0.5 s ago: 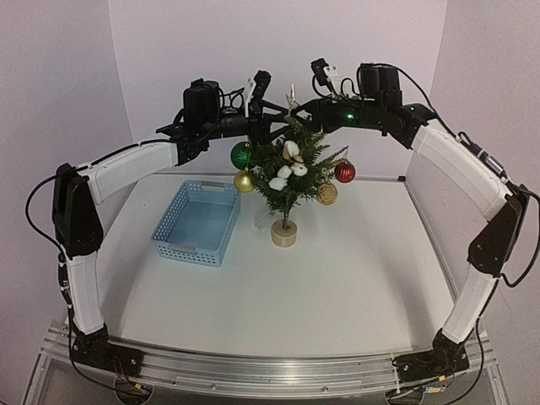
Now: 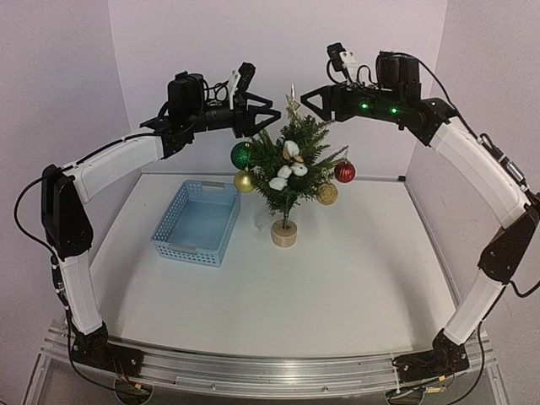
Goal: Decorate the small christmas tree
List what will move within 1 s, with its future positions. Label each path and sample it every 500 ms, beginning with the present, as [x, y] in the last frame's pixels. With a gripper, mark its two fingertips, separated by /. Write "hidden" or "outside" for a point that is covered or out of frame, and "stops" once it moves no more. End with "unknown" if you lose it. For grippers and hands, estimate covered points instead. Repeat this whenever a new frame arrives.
robot's left gripper: [271, 105]/[279, 115] [207, 86]/[219, 95] [128, 162]/[152, 165]
robot's right gripper: [302, 100]/[321, 94] [360, 98]/[389, 102] [405, 197]/[433, 206]

